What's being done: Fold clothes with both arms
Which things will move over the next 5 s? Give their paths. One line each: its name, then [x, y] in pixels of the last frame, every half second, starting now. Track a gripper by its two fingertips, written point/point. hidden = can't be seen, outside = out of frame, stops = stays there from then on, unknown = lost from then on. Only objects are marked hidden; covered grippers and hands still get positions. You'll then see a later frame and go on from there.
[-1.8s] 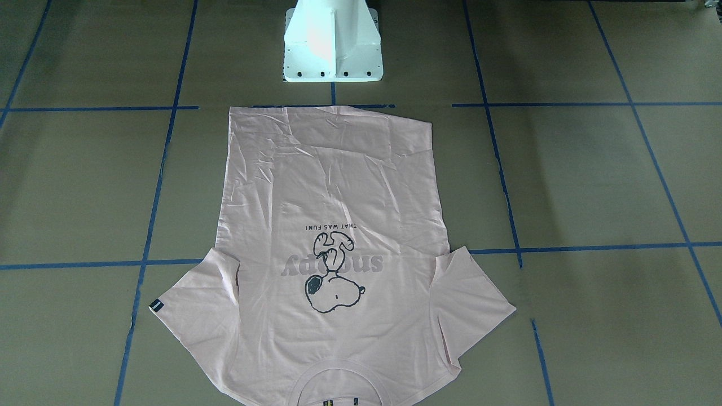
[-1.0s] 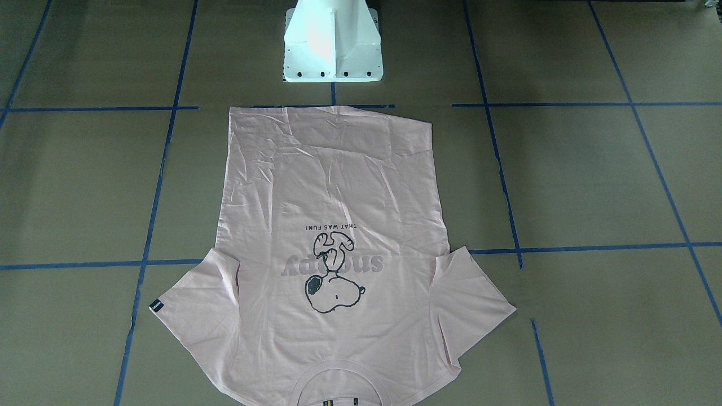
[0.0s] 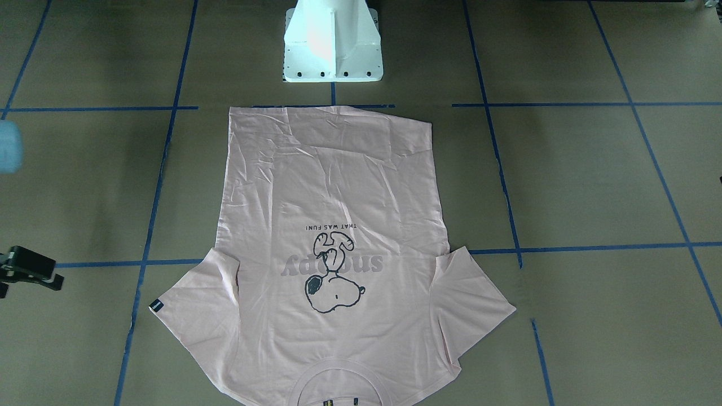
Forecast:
robot's left gripper: outside outside/[697, 195] outside/[691, 196] outside/[690, 196] outside/[690, 193] outside/[690, 193] outside/[690, 193] outside/[690, 192] outside/[690, 192] [710, 211]/[662, 198] [590, 239]/[547, 235]
robot's right gripper: [57, 285]/[6, 293] [163, 301]/[119, 304] [164, 302]/[120, 307] [173, 306]/[130, 312] [177, 305]/[138, 310] [167, 309]/[157, 310] [195, 303]/[194, 303] [282, 281]/[281, 281] [303, 281]/[289, 286] [320, 270]/[279, 281] [280, 237]/[234, 241]

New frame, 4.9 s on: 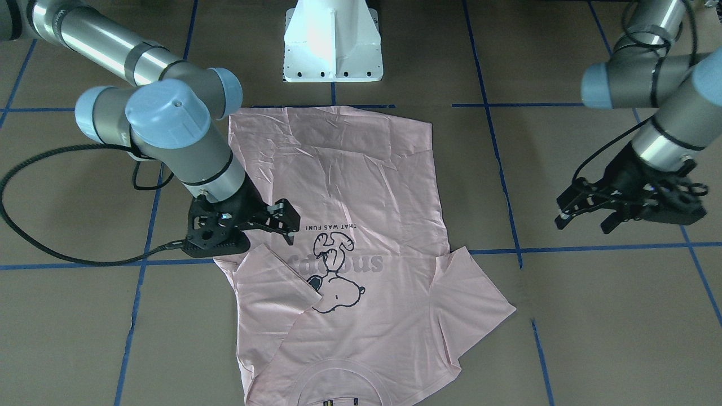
robot's left gripper: [604, 232]/[561, 227] [546, 287]/[503, 288] [533, 308]/[492, 310] [526, 312]/[490, 314] [520, 315]/[494, 316] [500, 314]/[500, 314] [430, 311]/[430, 312] [384, 319]/[383, 319] [384, 309]/[357, 312] [416, 269]/[374, 271] [478, 192]/[437, 189]
robot's right gripper: [291, 241]/[244, 246] [225, 221]/[175, 222] [210, 221]/[161, 222] [211, 221]/[161, 222] [211, 222]/[161, 223] [212, 221]/[163, 222] [210, 221]/[161, 222] [206, 223]/[157, 224] [210, 223]/[162, 225] [225, 205]/[180, 207] [237, 146]/[198, 146]

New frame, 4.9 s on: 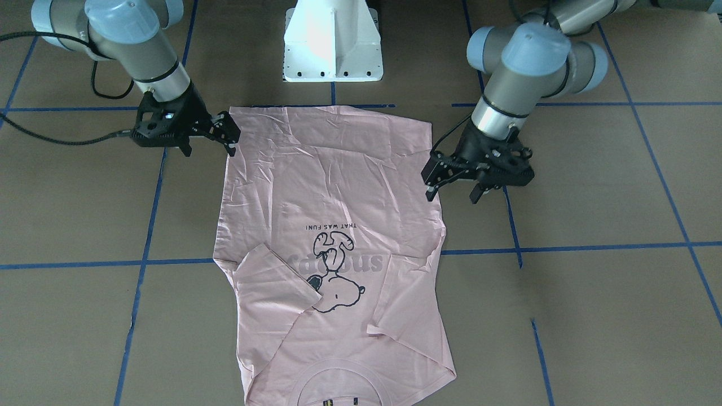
robot's left gripper: [471, 203]/[430, 200] [499, 168]/[458, 165] [497, 168]/[457, 164] [494, 167]/[454, 163] [494, 168]/[453, 163] [494, 168]/[453, 163] [493, 168]/[452, 164] [475, 145]/[440, 148] [439, 110]/[411, 121] [433, 102]/[405, 113] [432, 105]/[404, 116]
robot's right gripper: [234, 153]/[193, 153] [251, 122]/[216, 121] [249, 116]/[215, 115] [252, 111]/[218, 110] [249, 112]/[220, 111] [245, 111]/[231, 111] [238, 112]/[237, 112] stops

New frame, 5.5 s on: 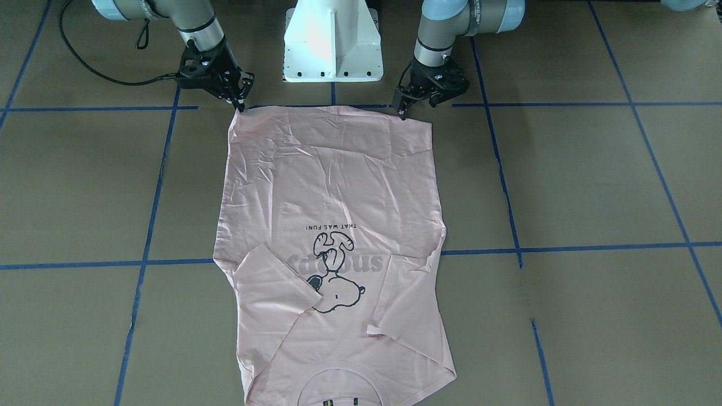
pink Snoopy T-shirt: [334, 262] [334, 262] [334, 262] [334, 262] [335, 261] [336, 261] [337, 257] [333, 226] [332, 221] [332, 235] [333, 250]
robot's left gripper: [430, 109]/[402, 120] [427, 115]/[399, 127] [426, 119]/[398, 130] [424, 120]/[399, 130] [421, 123]/[404, 130] [413, 124]/[412, 124] [415, 116]/[414, 116] [411, 97]/[411, 97] [411, 85]/[410, 86] [412, 105]/[411, 106] [433, 184]/[432, 184]
robot's right gripper: [242, 110]/[242, 110] [242, 110]/[241, 110] [241, 111]/[240, 111] [241, 111]/[241, 111] [241, 111]/[241, 111] [240, 111]/[240, 111] [226, 99]/[225, 99] [236, 57]/[236, 57] [247, 45]/[246, 45] [253, 98]/[252, 98] [221, 172]/[220, 172]

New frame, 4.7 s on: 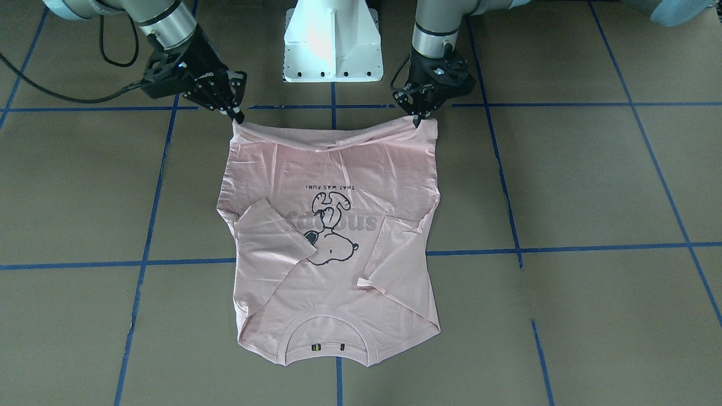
pink Snoopy T-shirt: [332, 239] [333, 255] [333, 267] [332, 272] stops
robot's left gripper: [418, 128]/[417, 128] [436, 206]/[435, 206] [441, 259]/[440, 259] [443, 276]/[442, 276] [440, 279]/[439, 279] [445, 281]/[437, 284] [459, 276]/[420, 290] [461, 277]/[422, 293] [461, 274]/[422, 289] [458, 268]/[418, 283] [458, 267]/[417, 281]
robot's right gripper: [241, 122]/[240, 122] [224, 194]/[224, 194] [223, 263]/[222, 263] [221, 315]/[220, 315] [227, 329]/[226, 329] [218, 328]/[217, 328] [225, 328]/[203, 322] [229, 327]/[188, 317] [243, 247]/[205, 240] [249, 195]/[214, 188] [246, 197]/[212, 191]

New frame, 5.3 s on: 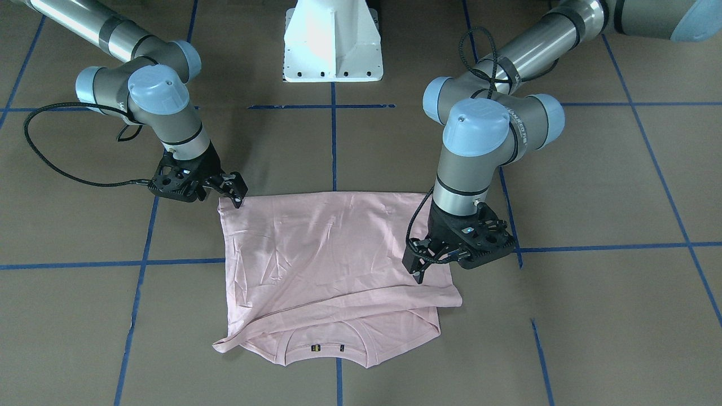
pink Snoopy T-shirt: [334, 273] [334, 273] [334, 273] [316, 255] [292, 223] [267, 188] [248, 161] stops
robot's left gripper: [458, 267]/[418, 281] [462, 267]/[423, 281] [463, 267]/[423, 282] [462, 267]/[422, 281] [460, 262]/[419, 276] [448, 250]/[408, 261] [404, 195]/[370, 209] [385, 164]/[356, 181] [383, 149]/[355, 165] [380, 142]/[354, 156] [369, 148]/[361, 152]
robot's right gripper: [239, 205]/[206, 198] [232, 205]/[221, 203] [229, 198]/[228, 198] [224, 178]/[223, 178] [201, 98]/[200, 98] [219, 50]/[213, 48] [253, 78]/[223, 72] [233, 110]/[195, 107] [240, 124]/[202, 120] stops

